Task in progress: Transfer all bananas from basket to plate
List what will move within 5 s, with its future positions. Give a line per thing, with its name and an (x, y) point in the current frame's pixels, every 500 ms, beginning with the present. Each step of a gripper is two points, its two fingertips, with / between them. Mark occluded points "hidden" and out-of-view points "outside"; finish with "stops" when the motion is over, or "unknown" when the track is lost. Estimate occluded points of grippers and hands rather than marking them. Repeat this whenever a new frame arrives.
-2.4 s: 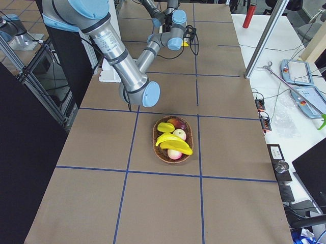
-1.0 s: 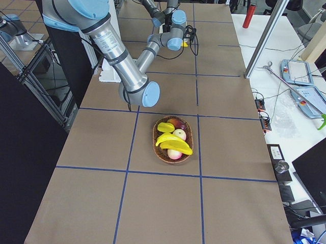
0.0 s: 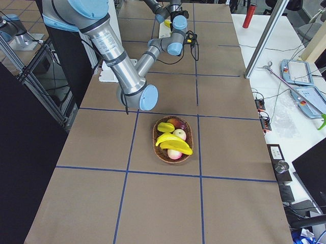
curved yellow banana: (178, 39) (184, 30) (183, 27) (180, 24) (178, 23) (175, 22) (175, 23) stops
robot's left gripper: (175, 40)/(173, 39) (180, 33)/(178, 33) (179, 29)/(177, 29) (176, 26)/(175, 26) (172, 23)/(169, 24) (170, 23)/(167, 24) (168, 24)/(165, 25) (166, 26)/(163, 26) stops
robot's right gripper: (183, 43)/(179, 55) (185, 52)/(182, 62) (186, 56)/(183, 66) (187, 60)/(185, 70) (188, 63)/(187, 72) stops

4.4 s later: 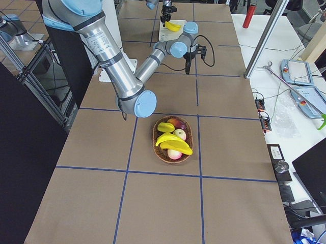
robot's left gripper: (165, 26)/(163, 27) (166, 26)/(163, 27) (167, 25)/(162, 26) (169, 21)/(164, 22) (173, 16)/(169, 18) (176, 14)/(173, 16) stops
robot's right gripper: (189, 64)/(187, 74) (188, 64)/(187, 74) (188, 64)/(187, 73) (189, 63)/(188, 73) (194, 73)/(195, 83) (195, 85)/(200, 96) (192, 99)/(197, 110) (187, 110)/(193, 121) (183, 119)/(189, 130) (182, 124)/(187, 136) (183, 127)/(187, 139)

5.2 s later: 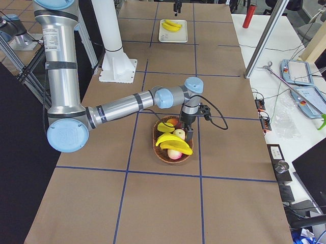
thick yellow banana: (177, 146) (177, 146) (177, 146) (177, 146) (177, 146) (177, 146) (177, 146) (176, 147) (176, 147) (176, 147) (178, 138)
robot's right gripper: (183, 128)/(186, 140) (182, 131)/(183, 144) (186, 137)/(186, 150) (188, 141)/(188, 153) (188, 143)/(187, 154) (185, 144)/(185, 154) (183, 145)/(183, 154) (183, 146)/(182, 154) (182, 147)/(182, 153) (182, 146)/(182, 152) (180, 142)/(181, 147)

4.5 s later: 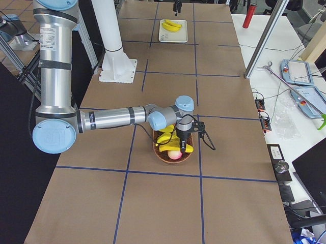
thick yellow banana: (176, 147) (178, 137) (179, 127) (184, 110) (185, 94) (184, 82) (182, 69) (180, 61) (179, 57) (177, 53) (175, 50)
robot's left gripper: (178, 14)/(175, 16) (178, 14)/(175, 16) (178, 14)/(175, 16) (179, 14)/(176, 16) (180, 17)/(177, 19) (179, 24)/(175, 24) (182, 25)/(178, 24) (178, 31)/(172, 29) (177, 34)/(170, 31) (174, 38)/(167, 34) (172, 39)/(165, 35)
robot's right gripper: (182, 146)/(182, 152) (180, 141)/(181, 147) (184, 130)/(184, 136) (191, 107)/(191, 113) (193, 89)/(192, 94) (193, 79)/(191, 84) (191, 69)/(189, 74) (188, 61)/(186, 66) (186, 55)/(184, 60) (185, 52)/(183, 56) (181, 49)/(179, 54)

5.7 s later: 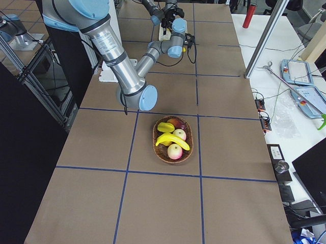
robot's right gripper: (179, 45)/(177, 50) (178, 44)/(177, 49) (178, 43)/(176, 48) (178, 42)/(176, 47) (178, 42)/(176, 47) (178, 42)/(176, 46) (177, 42)/(176, 47) (177, 41)/(175, 46) (177, 41)/(175, 46) (178, 39)/(175, 48) (179, 36)/(175, 48)

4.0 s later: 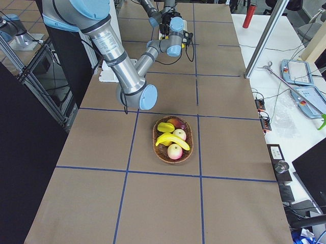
thick yellow banana: (171, 43) (172, 42) (173, 41) (175, 40) (177, 37) (180, 34) (180, 31) (178, 28) (177, 25) (174, 24) (173, 26)
robot's left gripper: (166, 43)/(163, 41) (166, 43)/(163, 41) (166, 43)/(163, 41) (168, 43)/(166, 41) (173, 39)/(171, 38) (176, 36)/(175, 36) (178, 33)/(176, 33) (175, 30)/(172, 30) (170, 25)/(167, 25) (168, 24)/(166, 24) (166, 26)/(164, 27)
robot's right gripper: (177, 41)/(175, 46) (178, 40)/(175, 47) (179, 36)/(175, 48) (182, 39)/(179, 51) (184, 49)/(181, 60) (187, 57)/(184, 68) (189, 61)/(187, 72) (189, 63)/(187, 73) stops

